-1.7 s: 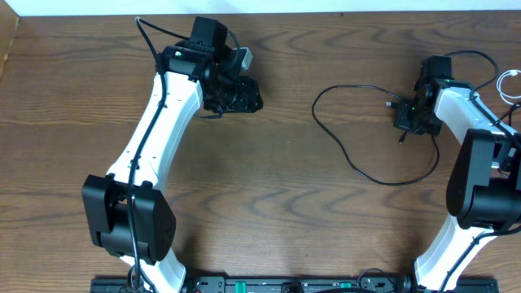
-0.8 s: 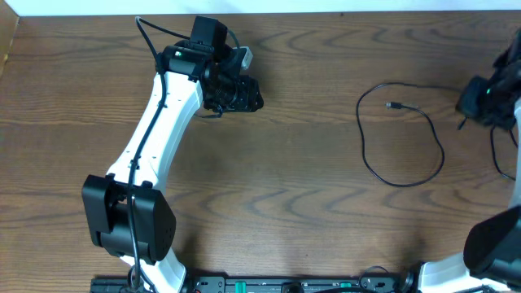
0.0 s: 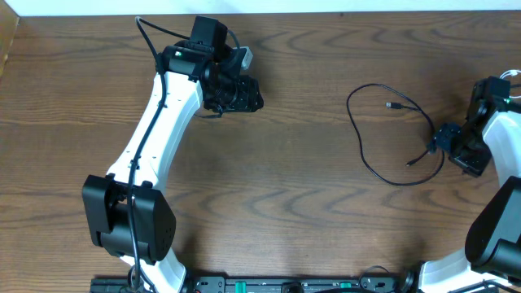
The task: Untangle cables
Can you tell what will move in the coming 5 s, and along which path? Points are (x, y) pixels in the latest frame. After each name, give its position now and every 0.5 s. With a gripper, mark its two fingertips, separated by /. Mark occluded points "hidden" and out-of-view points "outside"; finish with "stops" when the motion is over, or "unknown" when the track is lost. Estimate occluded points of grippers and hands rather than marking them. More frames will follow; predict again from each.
long black USB cable: (396, 133) (396, 131) (396, 130) (395, 127) (402, 125) (408, 127) (408, 128) (408, 128) (419, 133) (434, 140) (449, 148)
robot's right gripper: (434, 150)/(463, 168) (429, 140)/(450, 151) (429, 137)/(438, 142) (434, 130)/(434, 130) (448, 114)/(448, 114) (481, 108)/(481, 108) (437, 145)/(453, 156) (422, 160)/(433, 169) (425, 156)/(425, 156) (483, 78)/(483, 78) outside

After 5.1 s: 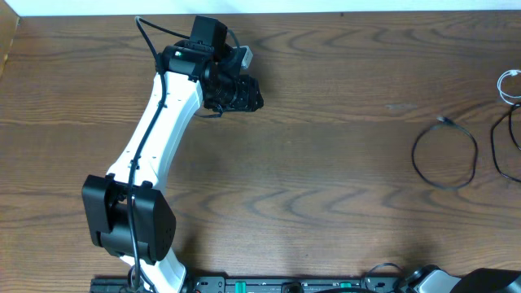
long black USB cable: (452, 150) (462, 155) (471, 161) (475, 163) (475, 163) (475, 163) (475, 163) (478, 167) (490, 147) (488, 127) (484, 111)
coiled black cable: (508, 140) (509, 139) (509, 139) (510, 138) (510, 138) (510, 138) (510, 138) (510, 138) (512, 132) stops
robot's right gripper: outside outside outside outside (485, 124)/(496, 135) (465, 134)/(475, 144) (467, 129)/(477, 141) (471, 136)/(472, 137) outside outside outside

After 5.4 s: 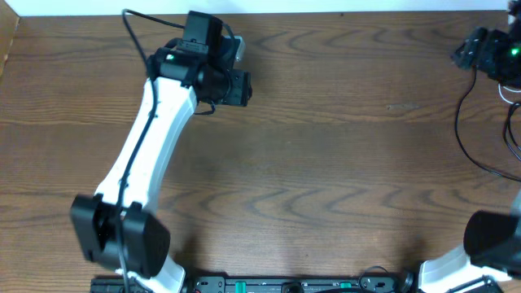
robot's left gripper: (226, 90)/(248, 93) (205, 77)/(247, 83) (205, 77)/(247, 83) (205, 77)/(247, 83) (205, 77)/(247, 83) (205, 77)/(247, 83) (205, 77)/(247, 83) (205, 77)/(247, 83) (205, 77)/(247, 83) (194, 64)/(238, 70) (158, 101)/(205, 107)
robot's right gripper: (453, 54)/(488, 66) (436, 106)/(491, 110) (440, 122)/(497, 126) (430, 107)/(492, 103) (406, 132)/(464, 124) (390, 153)/(441, 148) (384, 165)/(430, 161) stops

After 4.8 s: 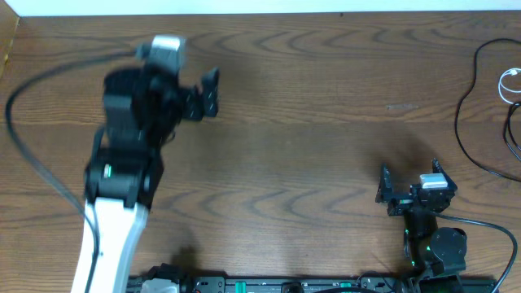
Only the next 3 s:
robot's left gripper: (168, 67)/(215, 74) (152, 132)/(199, 138) (160, 158)/(203, 164) (160, 164)/(202, 167) stops

